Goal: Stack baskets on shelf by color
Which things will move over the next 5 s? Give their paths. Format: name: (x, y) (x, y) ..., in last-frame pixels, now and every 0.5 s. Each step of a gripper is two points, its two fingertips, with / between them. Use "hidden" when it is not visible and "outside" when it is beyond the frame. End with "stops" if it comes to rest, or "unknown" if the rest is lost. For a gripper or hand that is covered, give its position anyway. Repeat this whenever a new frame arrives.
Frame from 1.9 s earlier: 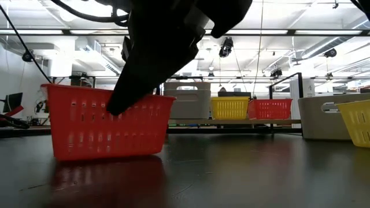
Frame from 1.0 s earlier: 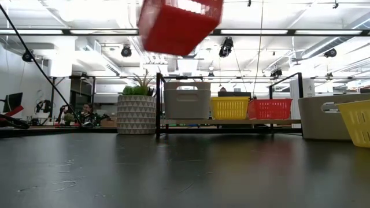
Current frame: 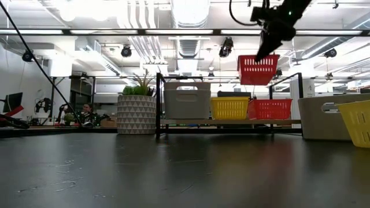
red slotted plastic basket: (258, 70) (266, 87) (265, 96) (266, 101) (267, 106) stops
right gripper: (256, 62)/(258, 60) (265, 82)/(266, 80) (264, 89)/(265, 88) (263, 86)/(264, 84) (263, 82)/(262, 80) (270, 91)/(269, 89) (275, 98)/(273, 97) (268, 92)/(267, 91) (265, 78)/(264, 77) (267, 62)/(265, 61) (269, 54)/(267, 52)

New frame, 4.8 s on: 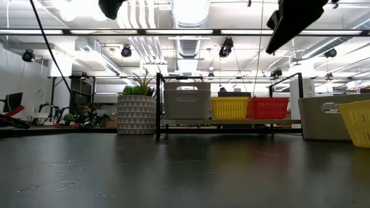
yellow slotted plastic basket: (360, 124) (360, 124) (360, 124) (354, 124) (275, 124) (271, 124) (271, 124) (268, 116) (256, 94) (245, 73) (237, 65)
right gripper: (269, 54)/(267, 52) outside outside outside (239, 90)/(236, 88) (282, 78)/(275, 76) (323, 100)/(299, 99) (313, 108)/(297, 107) (285, 84)/(275, 83) (256, 61)/(253, 59) (238, 52)/(238, 51)
left gripper: (113, 18)/(108, 16) (111, 14)/(106, 12) (108, 10)/(104, 9) outside outside outside outside outside outside outside outside

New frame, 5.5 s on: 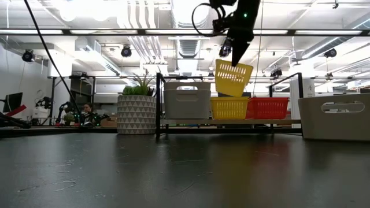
yellow slotted plastic basket: (233, 77) (230, 84) (230, 88) (230, 92) (230, 93) (230, 92) (230, 100) (230, 106) stops
right gripper: (234, 66)/(234, 65) (231, 75)/(231, 73) (231, 78)/(232, 76) (232, 81)/(233, 80) (232, 83)/(232, 81) (231, 83)/(231, 81) (229, 79)/(228, 77) (225, 65)/(223, 64) (230, 48)/(227, 46) (240, 33)/(237, 30) (243, 23)/(241, 20)

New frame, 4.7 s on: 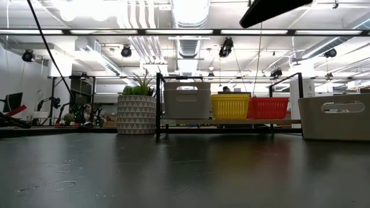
grey plastic bin with handles: (338, 117) (338, 117) (338, 117) (338, 117) (338, 117) (335, 117) (326, 97) (308, 62) (272, 30) (221, 16) (198, 46)
right gripper: (244, 27)/(241, 24) (243, 21)/(241, 18) (332, 59)/(327, 56) (337, 79)/(331, 76) (332, 121)/(325, 113) (325, 116)/(324, 113) (327, 74)/(326, 71) (312, 23)/(313, 20) outside outside outside
left gripper: outside outside outside outside outside outside (147, 1)/(102, 27) (131, 1)/(105, 23) outside outside outside

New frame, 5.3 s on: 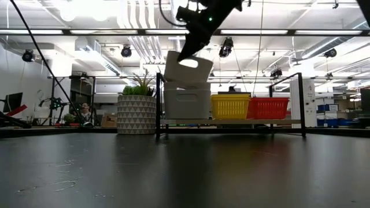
grey plastic bin with handles: (188, 70) (186, 81) (186, 88) (186, 92) stops
red slotted plastic basket: hidden hidden hidden hidden hidden hidden hidden hidden hidden (64, 105) (144, 97)
right gripper: (178, 61)/(180, 60) (176, 71)/(177, 69) (180, 68)/(181, 66) (199, 49)/(197, 47) (226, 27)/(224, 24) (249, 16)/(246, 12) (256, 27)/(253, 23) (257, 28)/(253, 24) (260, 31)/(256, 27) (278, 38)/(271, 32) (295, 38)/(288, 32)
left gripper: outside outside outside outside outside (94, 40)/(87, 32) outside outside outside outside (119, 81)/(125, 77)

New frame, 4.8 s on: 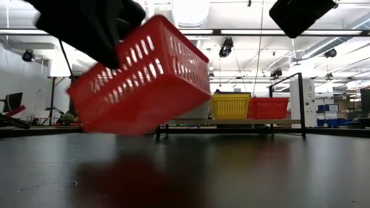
red slotted plastic basket: (140, 80) (150, 122) (152, 123) (154, 124) (164, 112) (208, 59) (247, 43) (257, 73) (264, 94) (266, 99) (268, 103)
right gripper: (293, 38)/(286, 32) (298, 38)/(291, 32) (257, 69)/(248, 60) (215, 99)/(206, 88) (191, 105)/(184, 94) (216, 41)/(214, 38) (242, 32)/(243, 30) (252, 65)/(252, 64) (257, 78)/(256, 77) (254, 61)/(253, 59) (251, 43)/(250, 41)
left gripper: (115, 68)/(119, 64) (124, 101)/(134, 97) outside outside outside outside outside outside outside outside (81, 16)/(76, 17)

